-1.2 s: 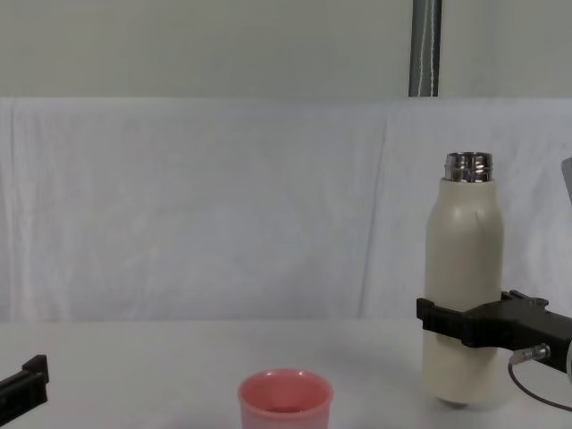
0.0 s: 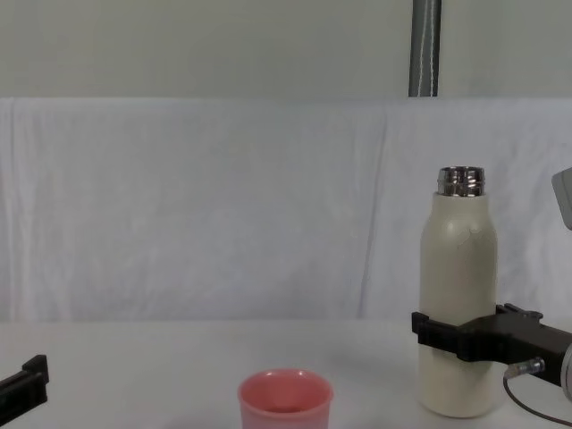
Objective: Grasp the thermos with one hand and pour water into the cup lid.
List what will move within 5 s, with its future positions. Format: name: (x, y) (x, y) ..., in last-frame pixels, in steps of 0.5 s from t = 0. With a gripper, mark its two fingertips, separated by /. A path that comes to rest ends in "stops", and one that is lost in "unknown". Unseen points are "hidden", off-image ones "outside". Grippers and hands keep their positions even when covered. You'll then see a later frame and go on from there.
robot's right gripper: (413, 313)/(469, 304) (411, 316)/(468, 307) (412, 316)/(471, 306) (411, 316)/(471, 307) (411, 316)/(470, 307) (412, 316)/(471, 307) (416, 314)/(475, 306) (426, 328)/(485, 320) (442, 327)/(503, 320) (474, 306)/(539, 299) (495, 306)/(566, 299)

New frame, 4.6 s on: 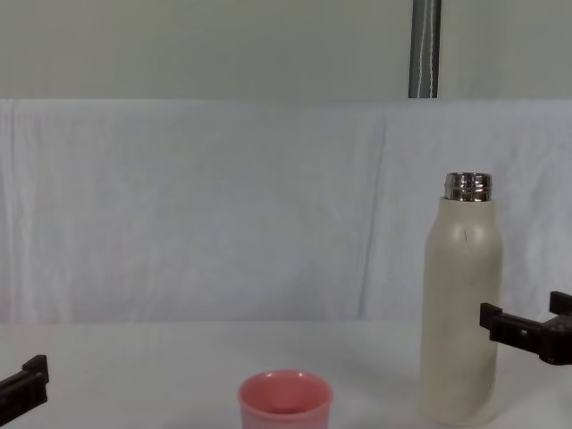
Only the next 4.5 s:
robot's right gripper: (480, 305)/(547, 298) (492, 306)/(562, 298) (474, 319)/(545, 307) (463, 339)/(536, 323) (457, 346)/(529, 331) (464, 345)/(537, 331) stops

